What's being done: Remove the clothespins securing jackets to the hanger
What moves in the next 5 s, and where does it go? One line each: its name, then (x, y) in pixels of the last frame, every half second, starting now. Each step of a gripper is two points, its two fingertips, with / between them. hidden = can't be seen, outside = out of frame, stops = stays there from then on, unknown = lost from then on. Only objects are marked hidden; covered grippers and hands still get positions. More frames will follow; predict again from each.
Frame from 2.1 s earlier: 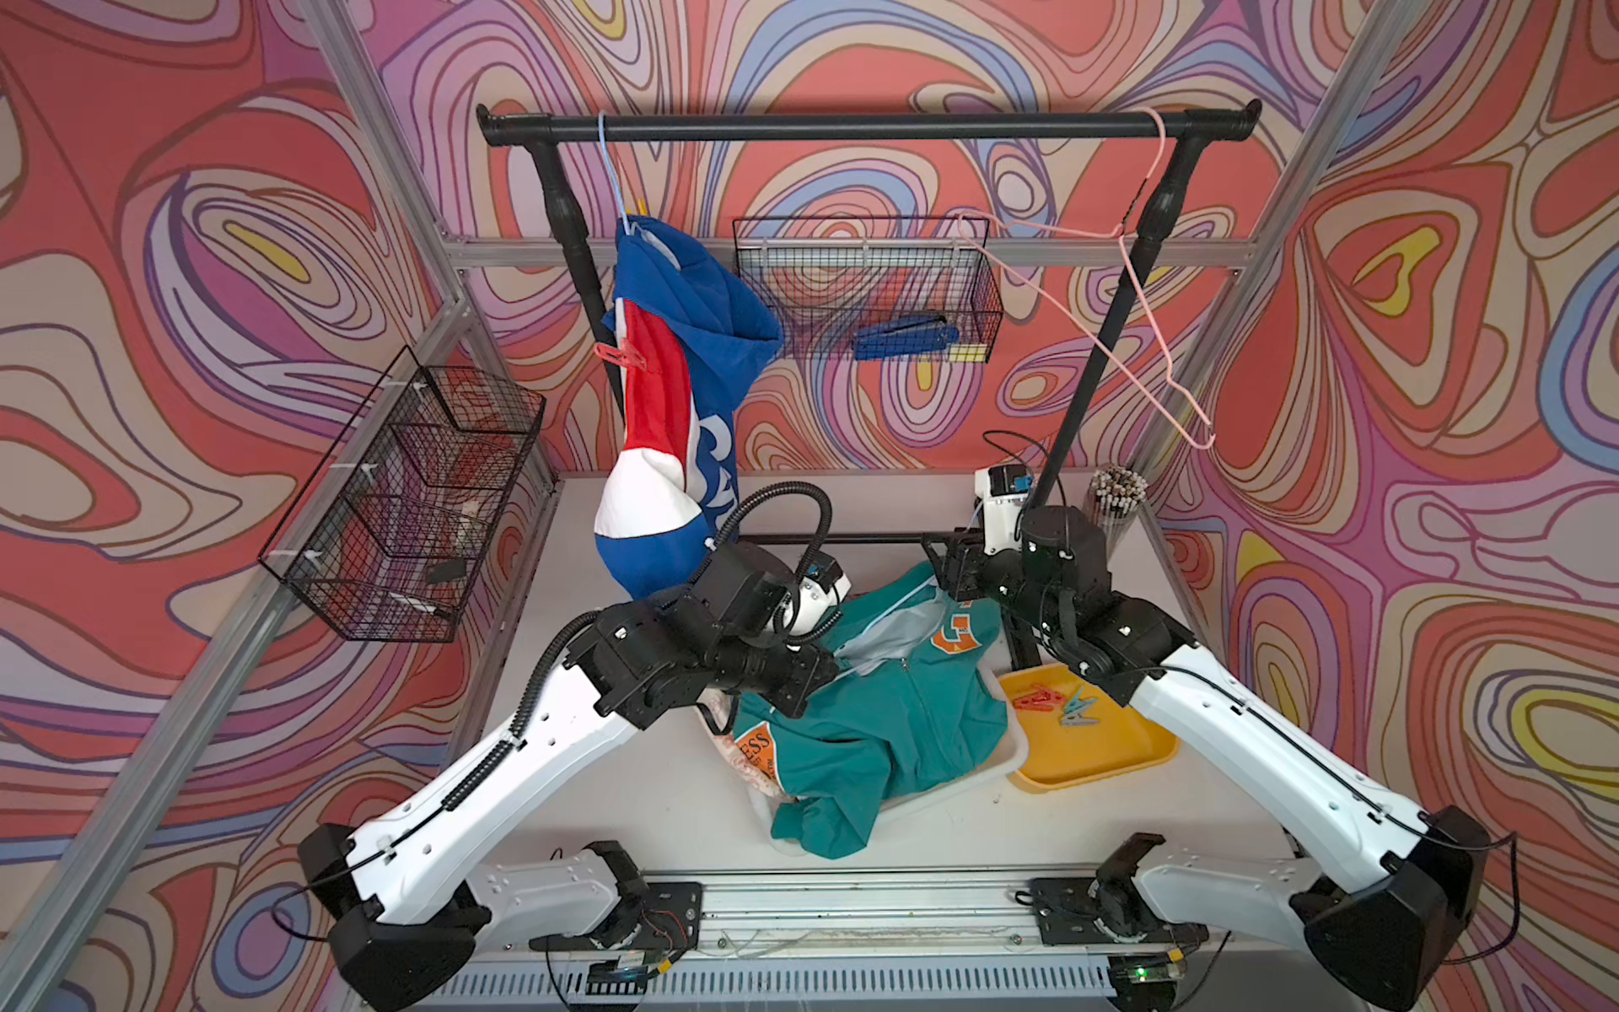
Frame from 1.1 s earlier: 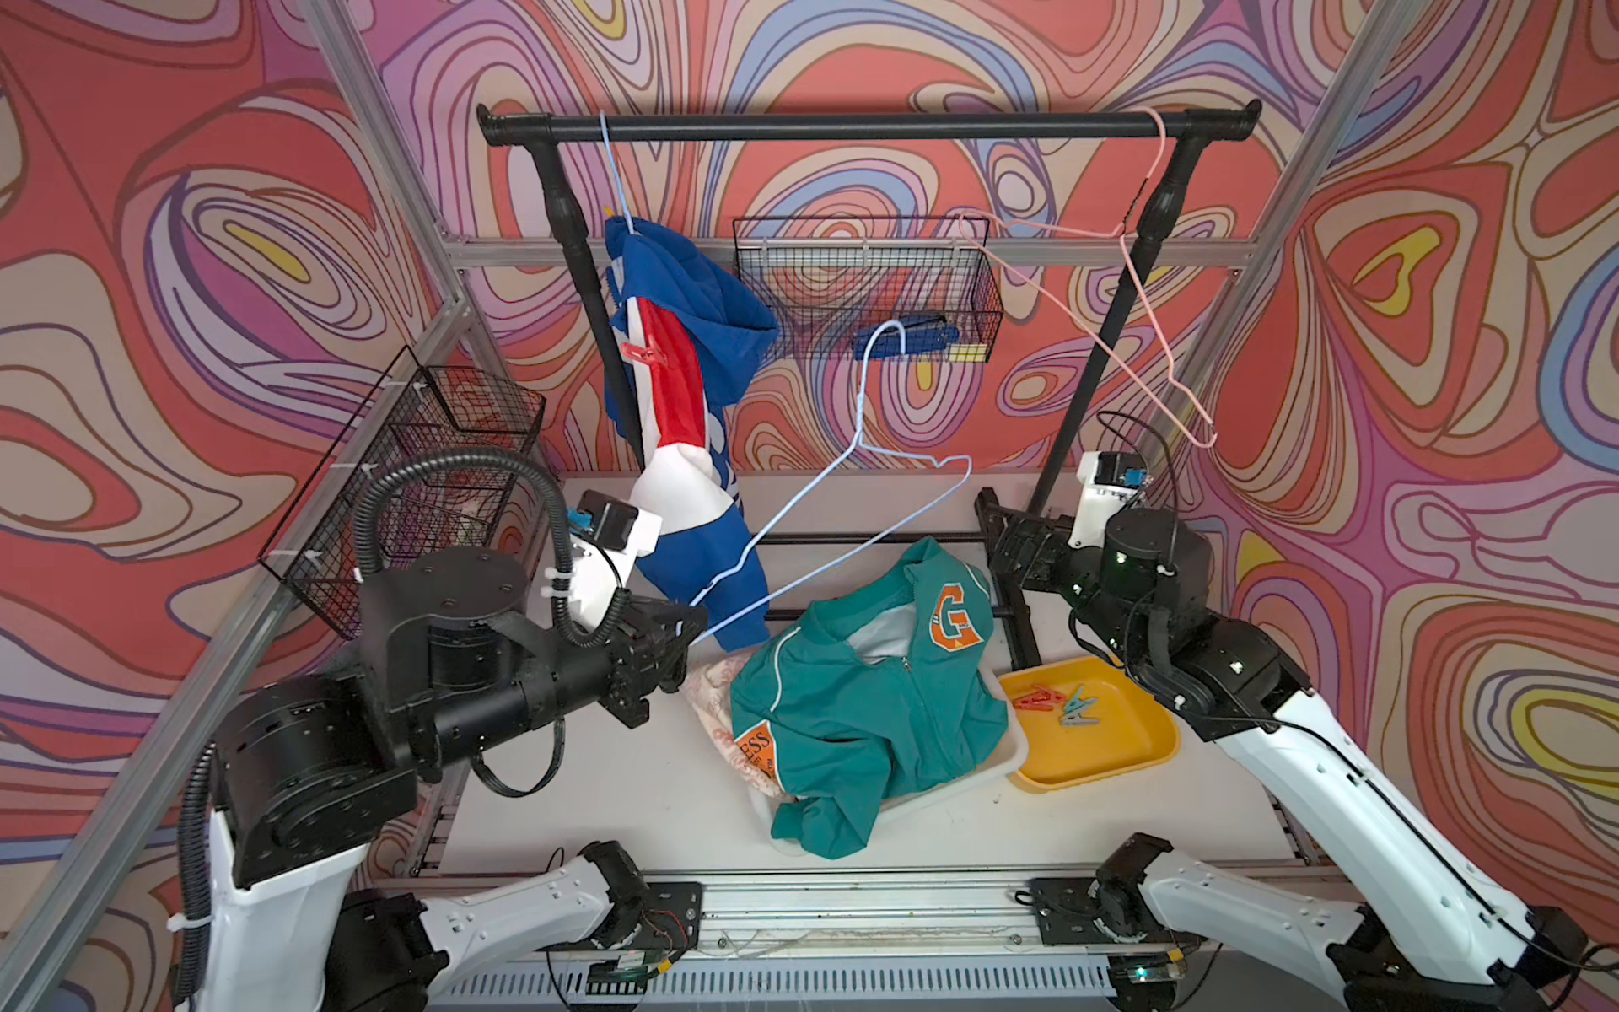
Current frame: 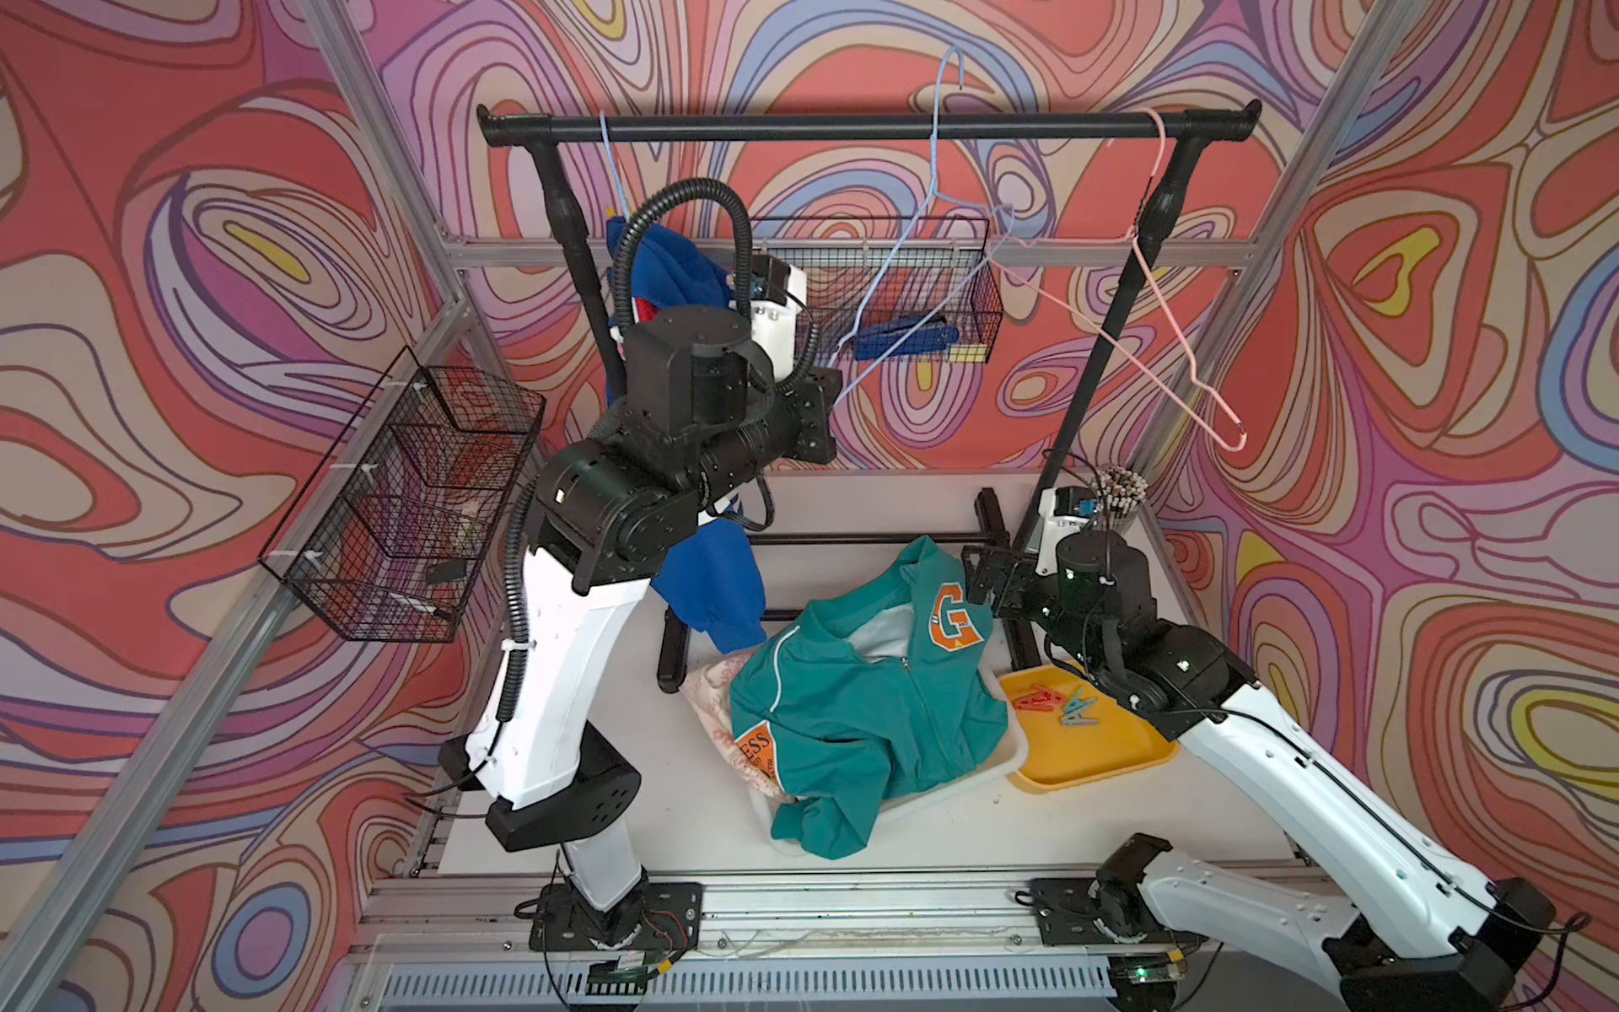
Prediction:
light blue wire hanger: (928, 248) (941, 274) (937, 279) (945, 288) (933, 279) (942, 285) (959, 286) (959, 290) (985, 289) stops
pink wire hanger: (1128, 293) (1071, 274) (1083, 281) (1088, 281) (1088, 283) (1097, 283) (1100, 288) stops
robot's left gripper: (836, 376)/(839, 376) (851, 404)/(854, 405) (801, 467)/(867, 485) (742, 658)/(805, 691) (755, 723)/(814, 747) (764, 714)/(825, 730) (774, 692)/(834, 704) (783, 695)/(841, 707) (779, 699)/(840, 711) (754, 702)/(817, 713) (728, 717)/(794, 725)
robot's right gripper: (965, 550)/(1030, 559) (950, 559)/(1013, 567) (985, 543)/(1038, 565) (971, 582)/(1006, 617) (942, 578)/(943, 578) (868, 678)/(870, 678) (863, 701)/(864, 702) (877, 676)/(920, 681) (906, 581)/(939, 587) (864, 576)/(883, 579) (857, 633)/(869, 635)

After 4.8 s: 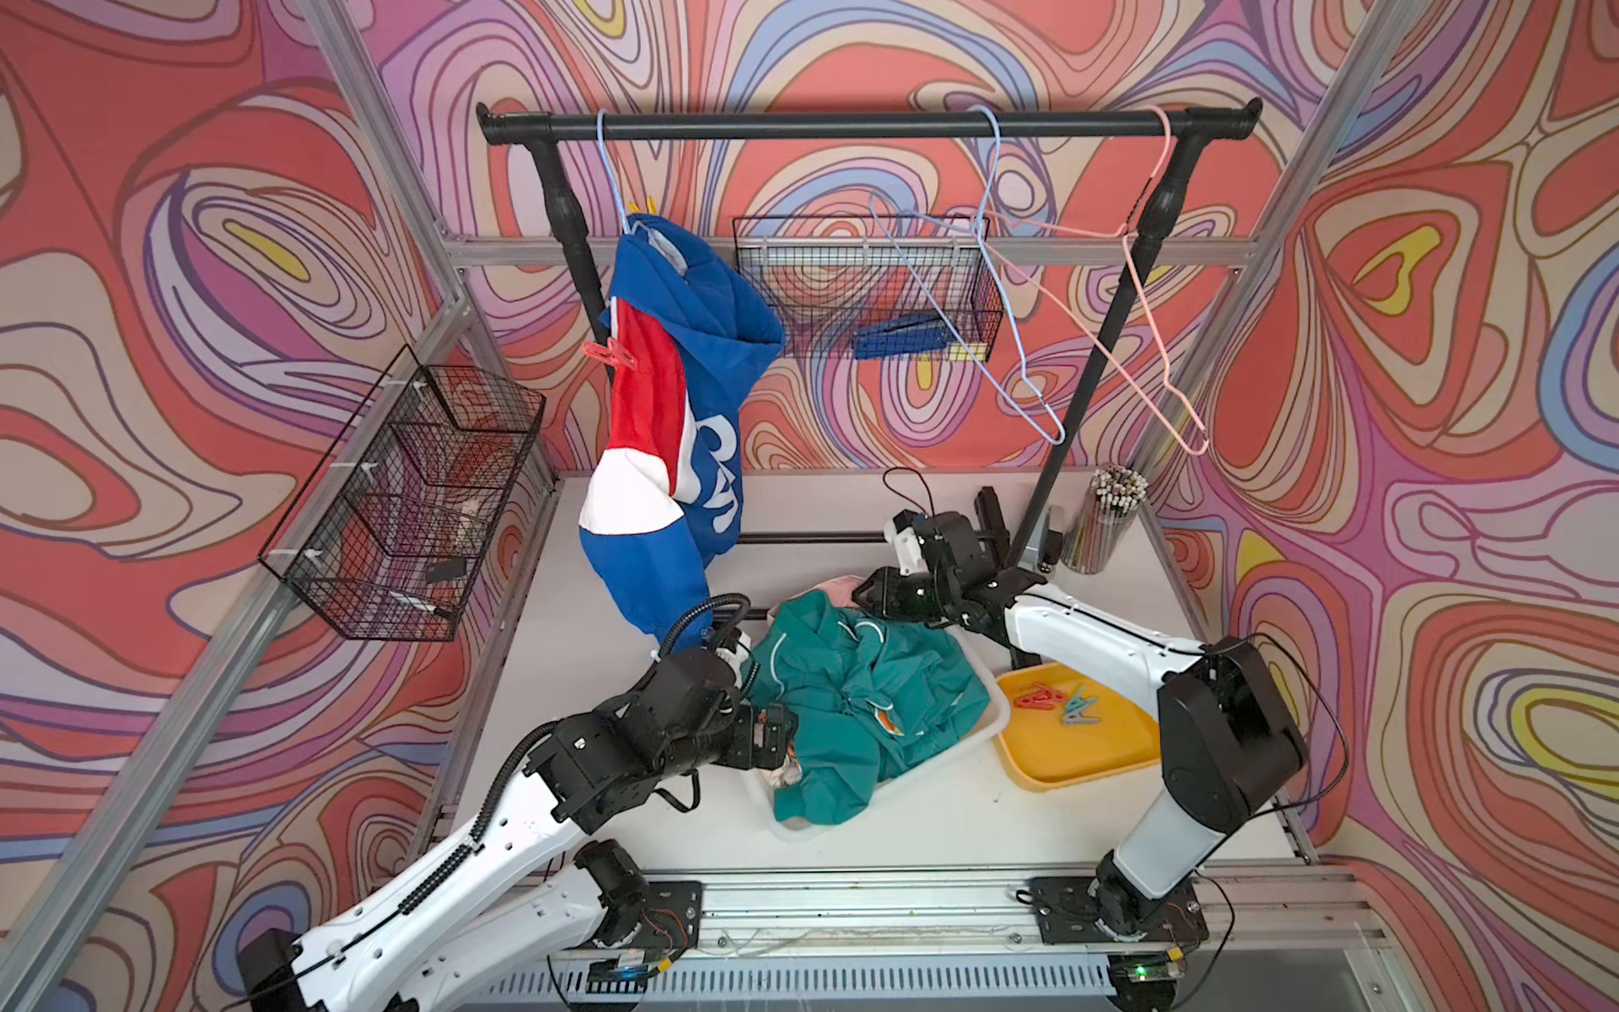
light blue wire hanger: (984, 288) (974, 290) (964, 292) (957, 293) (963, 291) (962, 288) (943, 283) stops
red clothespin: (610, 357) (605, 356) (601, 355) (598, 354) (589, 354) (597, 356) (608, 357) (617, 357) hidden hidden (569, 349)
robot's left gripper: (730, 713)/(795, 722) (742, 713)/(808, 722) (778, 695)/(840, 704) (787, 684)/(846, 696) (754, 626)/(822, 638) (651, 560)/(724, 591) (586, 460)/(691, 476) (584, 423)/(663, 427) (618, 433)/(663, 433) (652, 424)/(655, 424) (608, 409)/(612, 409)
robot's right gripper: (853, 597)/(866, 599) (864, 658)/(873, 659) (886, 664)/(894, 667) (882, 660)/(895, 667) (902, 607)/(935, 618) (886, 586)/(937, 589) (866, 599)/(923, 596) (864, 603)/(921, 599) stops

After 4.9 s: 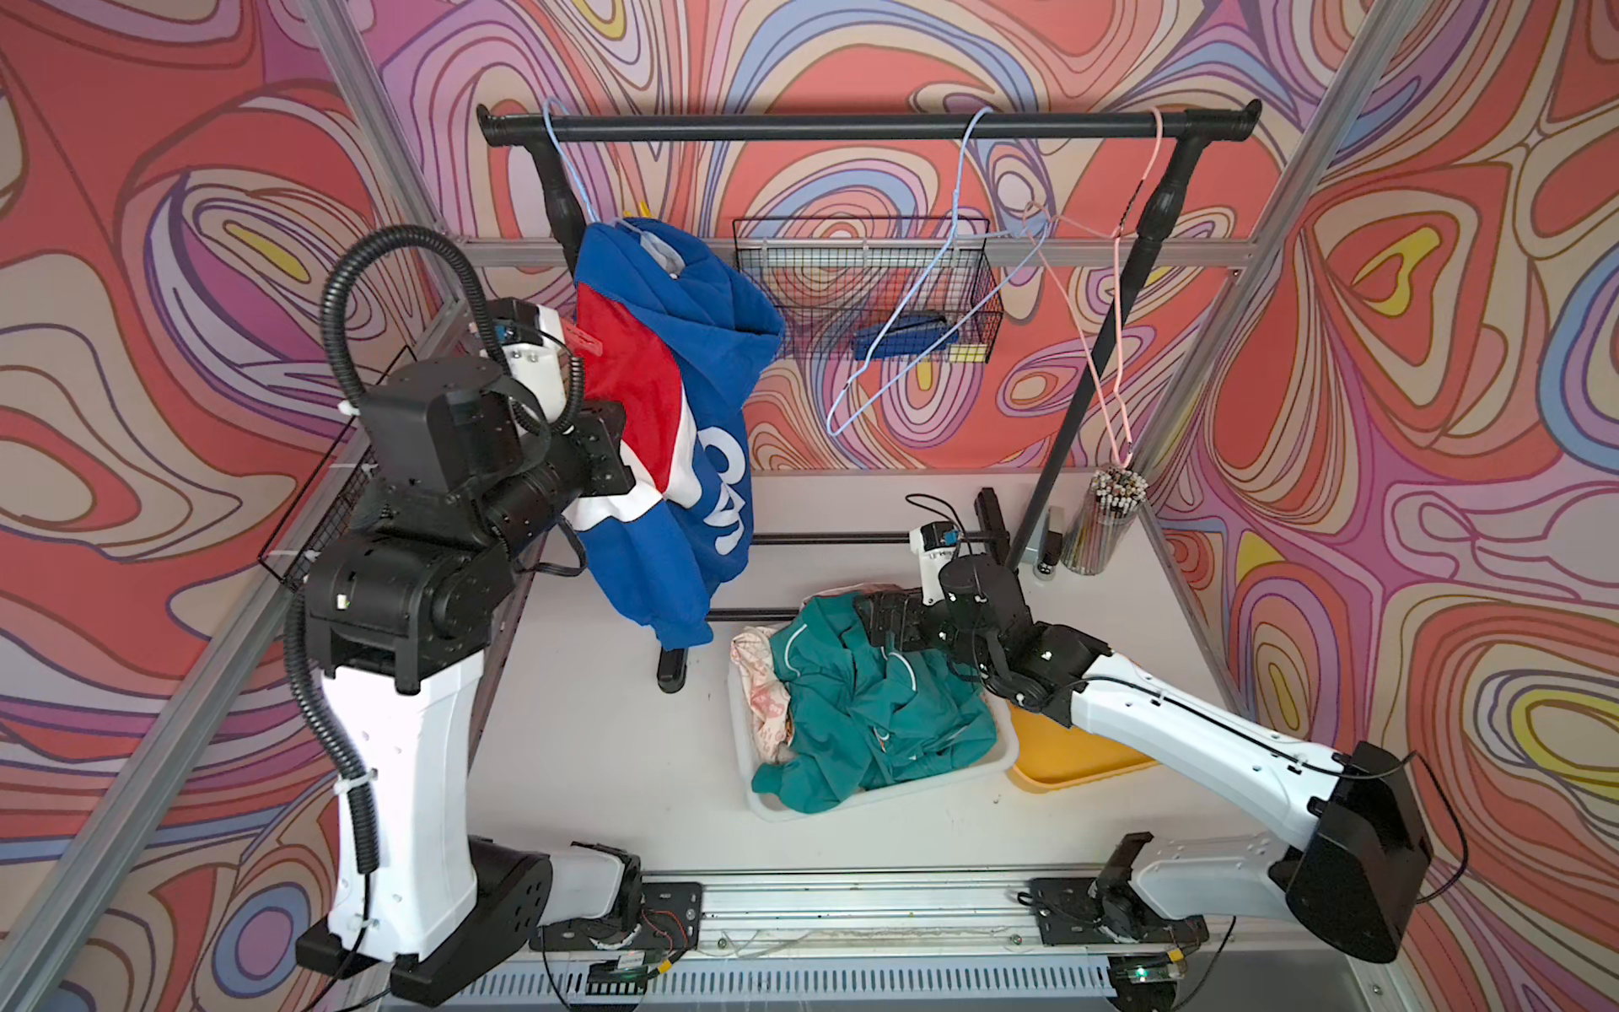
light blue wire hanger: (936, 278) (936, 280) (938, 281) (951, 285) (967, 291) (959, 293) stops
blue, red and white jacket: (670, 423) (673, 455) (684, 499) (727, 574) (783, 583) (840, 591) (879, 620) (900, 639) (892, 644) stops
light blue wire hanger: (607, 266) (609, 301) (622, 349) (684, 435) (751, 457) (823, 479) (884, 526) (918, 560) (913, 575) (907, 587) (904, 585)
pink wire hanger: (1098, 283) (1101, 283) (1102, 283) (1095, 283) (1098, 284) (1111, 286) (1112, 284) (1112, 285) (1108, 288) (1109, 292) (1128, 299)
red clothespin: (574, 336) (548, 400) (534, 470) (577, 546) (644, 542) (728, 538) (796, 572) (834, 603) (826, 629) (818, 650) (808, 646)
yellow clothespin: (643, 213) (664, 218) (697, 241) (782, 322) (868, 353) (932, 397) (977, 456) (997, 492) (979, 496) stops
robot's left gripper: (617, 408)/(621, 407) (605, 413)/(609, 413) (607, 545)/(610, 546) (653, 619)/(655, 620) (706, 615)/(708, 617) (775, 614)/(777, 615) (852, 648)/(853, 650) (829, 650)/(831, 652) (790, 677)/(792, 679) (819, 686)/(821, 688) (801, 677)/(803, 679)
robot's right gripper: (855, 601)/(910, 595) (851, 598)/(905, 594) (913, 511)/(958, 530) (899, 468)/(939, 491) (864, 534)/(901, 549) (914, 558)/(954, 575) (982, 581)/(1033, 609) (1028, 585)/(1076, 622) (1030, 522)/(1069, 554) (1017, 513)/(1055, 545) (1011, 512)/(1051, 543)

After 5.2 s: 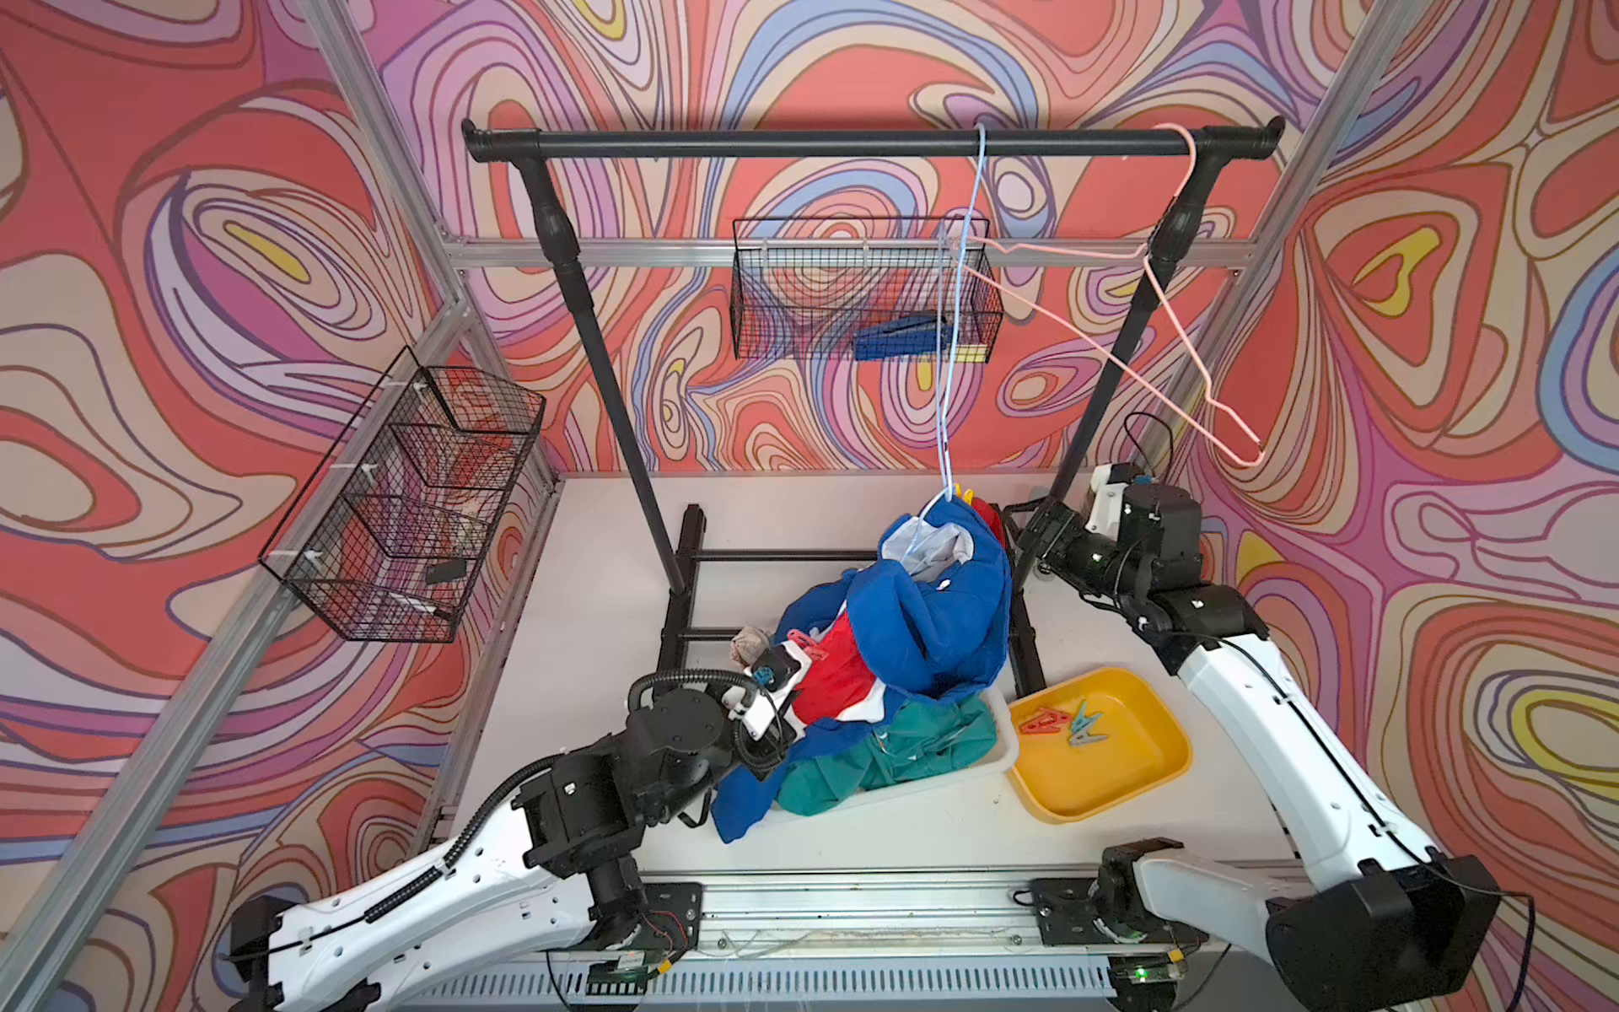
blue, red and white jacket: (880, 648) (860, 643) (840, 638) (850, 653) (886, 672) (889, 671) stops
light blue wire hanger: (903, 584) (873, 568) (842, 552) (847, 592) (915, 626) (957, 657) (968, 669) (970, 673) stops
red clothespin: (804, 645) (782, 634) (759, 622) (764, 650) (840, 676) (877, 709) (891, 724) stops
yellow clothespin: (966, 496) (936, 474) (906, 453) (908, 501) hidden hidden (1017, 600) (1021, 604) (1025, 609) stops
robot's left gripper: (803, 676)/(805, 678) (798, 651)/(800, 652) (773, 661)/(775, 663) (767, 691)/(769, 693) (822, 700)/(823, 702) (845, 706)/(846, 709) (852, 719)/(853, 722) stops
robot's right gripper: (1006, 510)/(1045, 541) (1004, 511)/(1041, 542) (1000, 513)/(1037, 544) (997, 512)/(1035, 547) (1031, 509)/(1064, 550) (1037, 555)/(1062, 588) (1030, 577)/(1048, 603) (1027, 590)/(1040, 610) (1029, 602)/(1037, 614) (1034, 607)/(1038, 613) (1071, 591)/(1071, 592)

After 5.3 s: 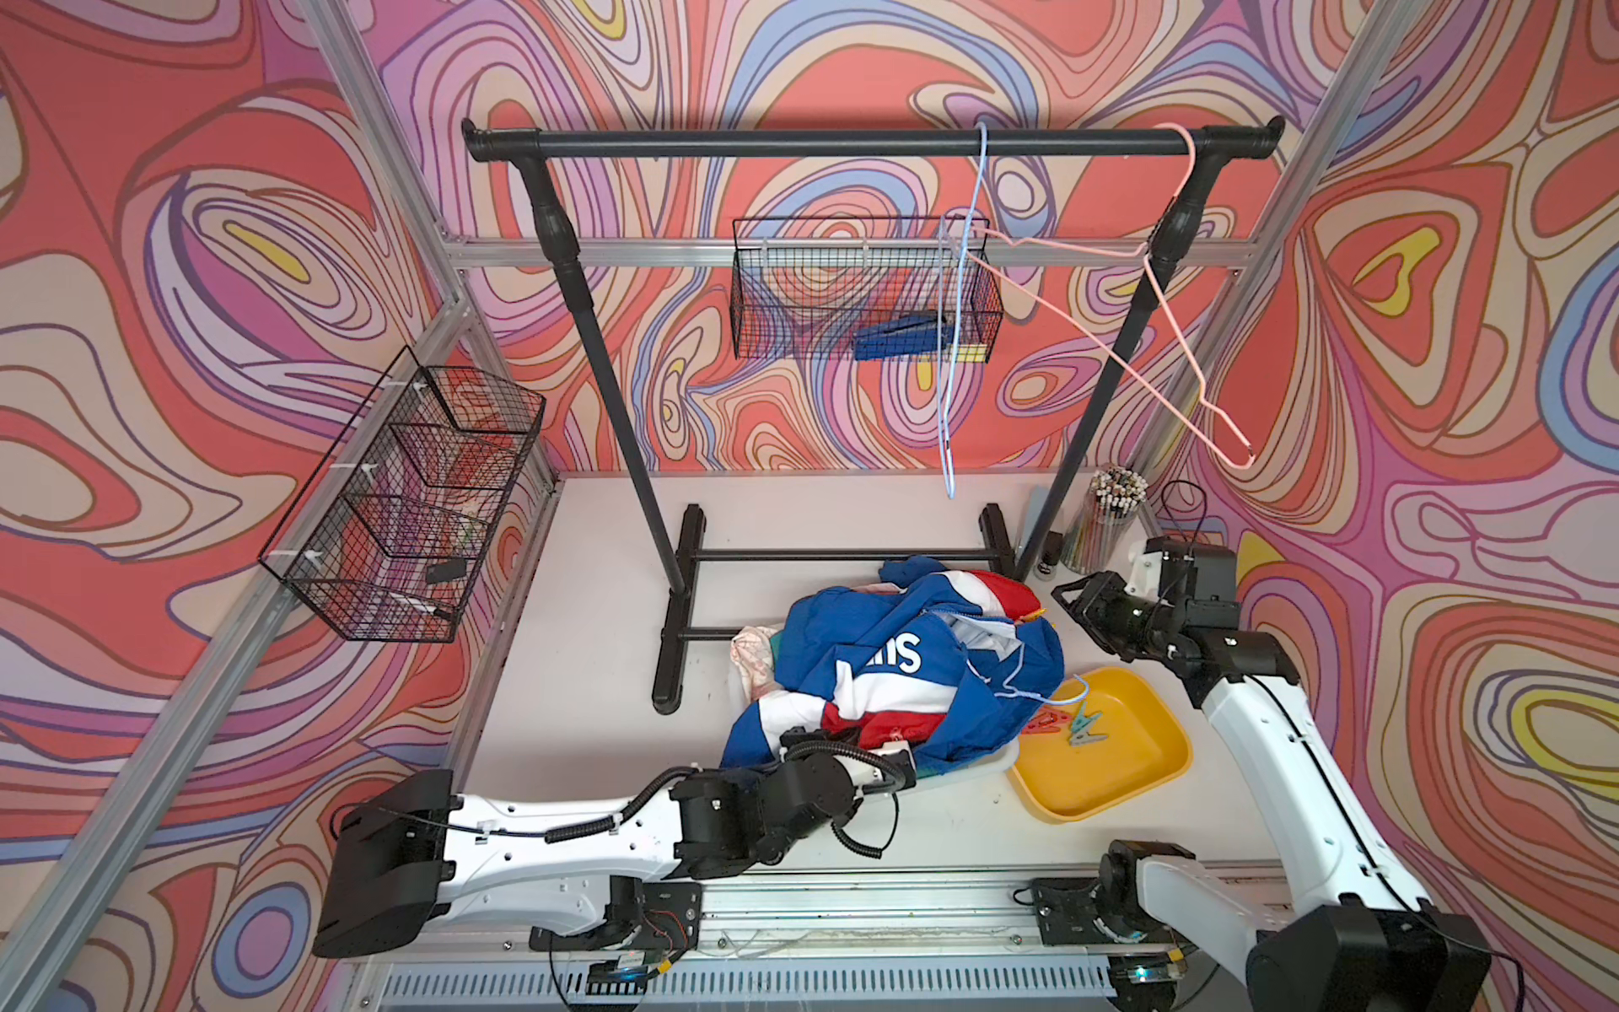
light blue wire hanger: (976, 681) (976, 681) (976, 681) (976, 681) (976, 681) (976, 681) (976, 681) (968, 674) (946, 656) (916, 633) (893, 615)
red clothespin: (898, 734) (898, 734) (898, 734) (898, 734) (898, 734) (898, 734) (898, 734) (886, 728) (865, 708) (845, 679) (830, 655)
yellow clothespin: (1030, 617) (1032, 617) (1036, 619) (1040, 621) (1047, 631) (1061, 657) (1076, 683) (1079, 708) (1076, 723) (1077, 732) (1078, 739)
robot's left gripper: (858, 731)/(858, 734) (858, 733)/(859, 735) (859, 735)/(860, 737) (860, 736)/(861, 739) (861, 739)/(861, 741) (863, 740)/(864, 742) (860, 739)/(861, 742) (856, 740)/(857, 743) (835, 712)/(837, 714) (823, 698)/(825, 700) (824, 700)/(826, 702)
robot's right gripper: (1055, 591)/(1071, 609) (1029, 600)/(1050, 628) (1025, 605)/(1039, 626) (1032, 611)/(1039, 621) (1034, 619)/(1040, 628) (1056, 620)/(1062, 628) (1082, 652)/(1090, 660) (1075, 699)/(1094, 720) (1080, 640)/(1111, 667) (956, 611)/(988, 606) (918, 579)/(944, 574)

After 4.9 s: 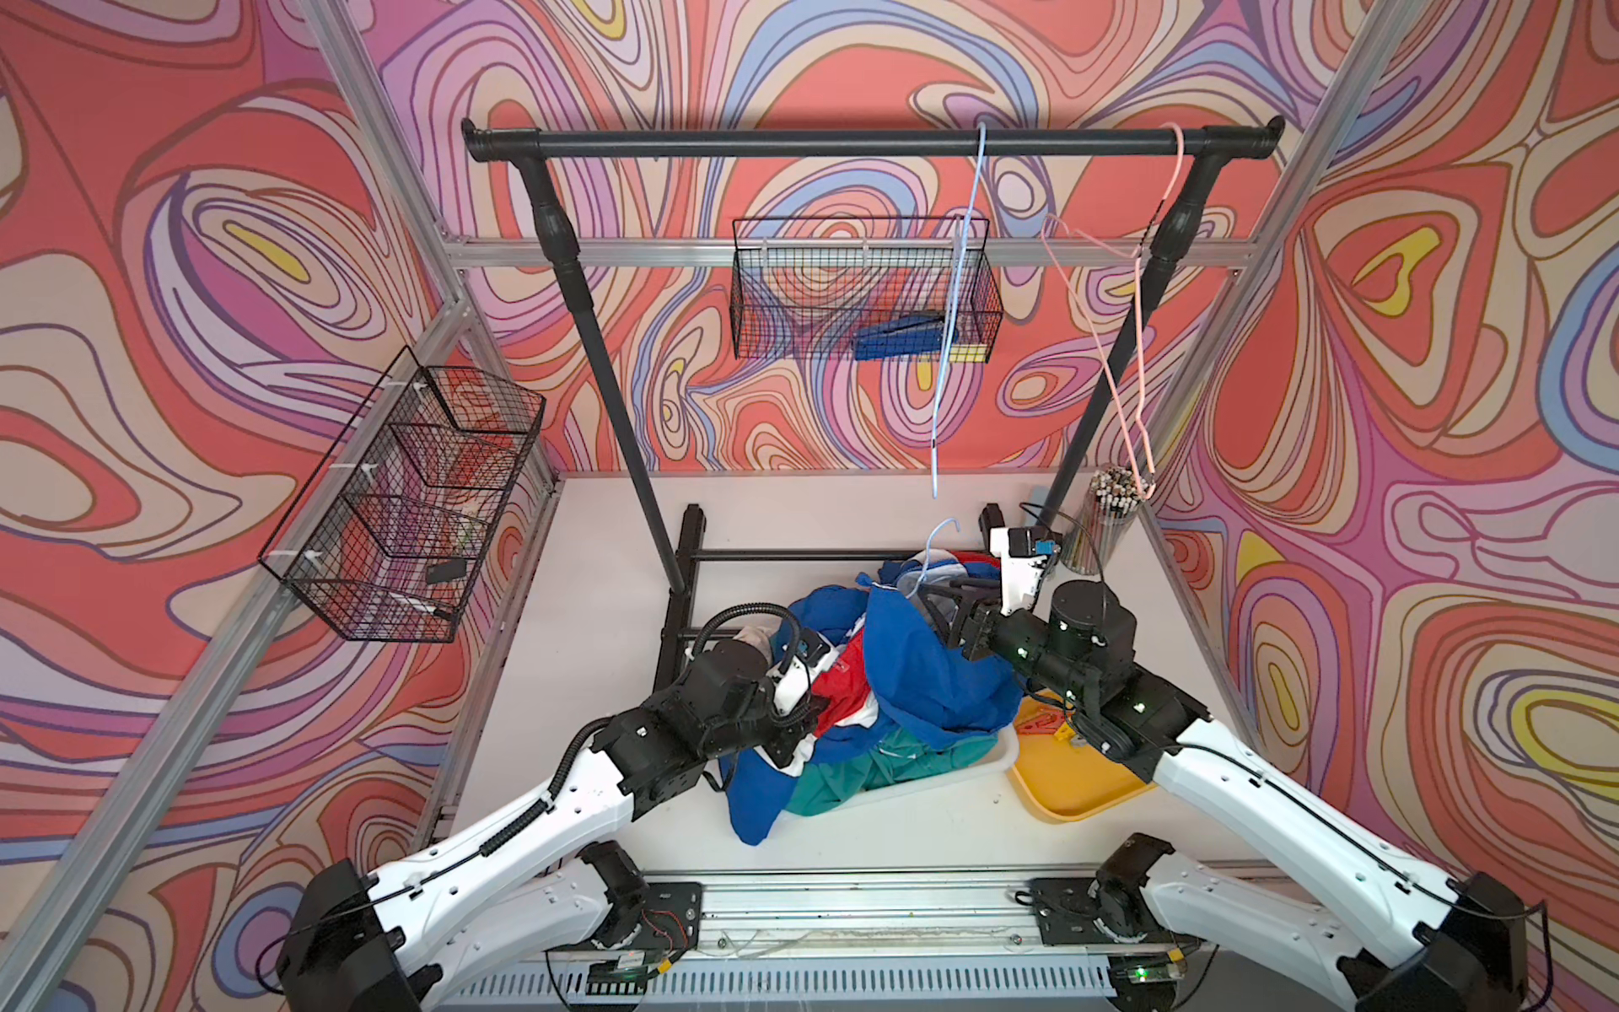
red clothespin: (830, 655) (829, 654) (825, 652) (821, 649) (818, 646) (817, 645) (818, 643) (819, 638) (813, 630) stops
robot's left gripper: (824, 700)/(826, 702) (825, 700)/(827, 702) (798, 661)/(838, 706) (780, 628)/(821, 665) (810, 635)/(832, 659) (814, 638)/(831, 655) (819, 645)/(823, 649) (810, 630)/(813, 632) (797, 619)/(800, 620) stops
robot's right gripper: (920, 588)/(949, 582) (918, 567)/(927, 566) (917, 568)/(919, 568) (905, 571)/(907, 570) (901, 570)/(902, 569) (900, 569)/(902, 568) (898, 568)/(900, 568) (893, 569)/(895, 568) (887, 575)/(925, 566) (873, 578)/(919, 549) (810, 647)/(841, 602)

